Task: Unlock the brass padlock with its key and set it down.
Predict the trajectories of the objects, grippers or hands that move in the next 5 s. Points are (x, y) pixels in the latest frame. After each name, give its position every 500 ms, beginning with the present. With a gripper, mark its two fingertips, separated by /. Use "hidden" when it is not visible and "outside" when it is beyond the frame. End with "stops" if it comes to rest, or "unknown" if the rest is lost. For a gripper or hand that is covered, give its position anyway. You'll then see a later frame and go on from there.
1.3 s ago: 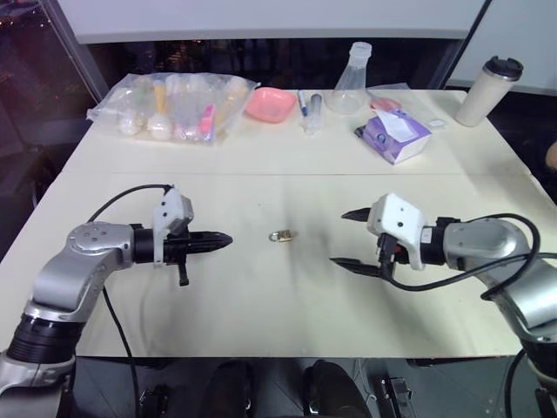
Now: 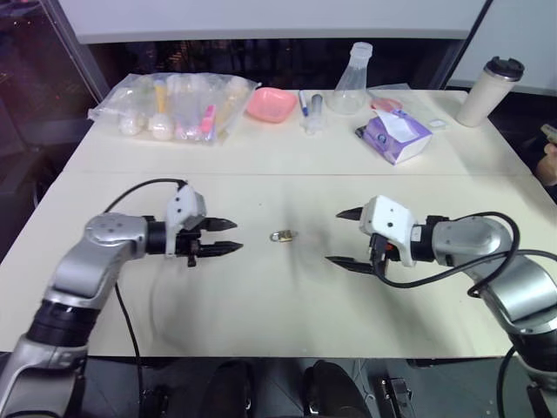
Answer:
brass padlock: (281, 236) (281, 236) (285, 234) (270, 224) (266, 215) (268, 214) (271, 221) (263, 224) (268, 222) stops
small silver key: (293, 234) (293, 234) (297, 234) (283, 225) (279, 216) (281, 215) (285, 223) (276, 226) (280, 224) hidden hidden
left gripper: (238, 226)/(244, 246) (273, 221)/(278, 253) (290, 227)/(292, 242) (277, 219)/(278, 231) (272, 210)/(272, 223) (274, 209)/(274, 222) (279, 215)/(277, 229) (270, 218)/(268, 232) (275, 216)/(273, 231) (278, 214)/(275, 230) (278, 211)/(275, 228)
right gripper: (335, 215)/(325, 257) (338, 217)/(324, 258) (343, 217)/(327, 258) (317, 203)/(310, 246) (291, 196)/(291, 234) (279, 207)/(280, 222) (282, 221)/(282, 223) (289, 217)/(292, 233) (277, 207)/(281, 231) (270, 209)/(276, 228) (265, 215)/(275, 226)

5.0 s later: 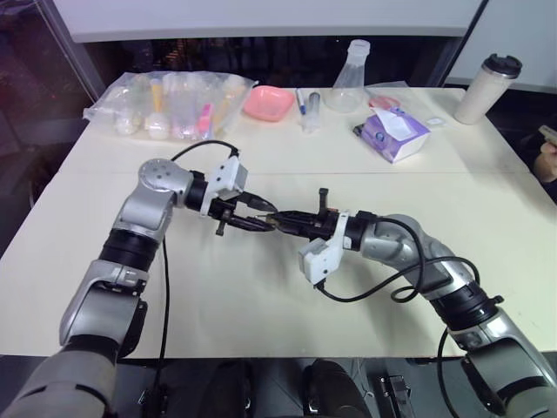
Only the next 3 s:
brass padlock: (270, 219) (269, 219) (270, 219) (272, 218) (271, 217) (275, 225) (281, 233)
left gripper: (278, 211)/(275, 228) (267, 202)/(266, 218) (267, 209)/(266, 215) (265, 219)/(265, 222) (258, 220)/(257, 223) (244, 219)/(243, 221) (238, 220)/(238, 223)
right gripper: (265, 215)/(275, 226) (268, 215)/(275, 226) (270, 215)/(276, 226) (272, 215)/(277, 226) (271, 215)/(276, 226) (275, 218)/(279, 234) (280, 212)/(283, 245)

